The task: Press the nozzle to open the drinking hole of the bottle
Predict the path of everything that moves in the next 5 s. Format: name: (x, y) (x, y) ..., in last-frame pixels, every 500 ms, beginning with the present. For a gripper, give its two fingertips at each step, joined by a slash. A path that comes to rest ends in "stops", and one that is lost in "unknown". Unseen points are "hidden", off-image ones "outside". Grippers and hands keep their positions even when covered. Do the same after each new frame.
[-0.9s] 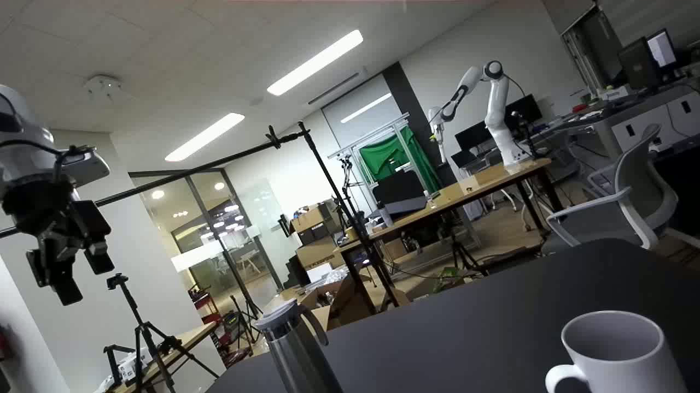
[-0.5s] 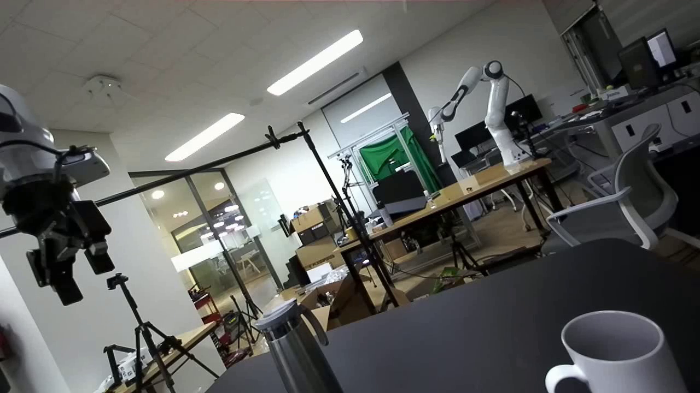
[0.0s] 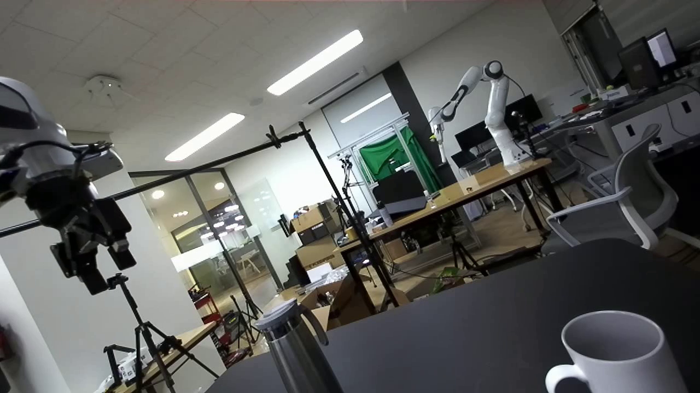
left gripper: (98, 290)/(126, 266) (173, 272)/(184, 264) (210, 269)/(217, 265) (240, 275)/(243, 272) (252, 289)/(255, 287) (258, 303)/(261, 301) (259, 314)/(262, 310) (261, 316)/(265, 312) (261, 317)/(265, 314) (237, 298)/(245, 288) (208, 276)/(222, 257)

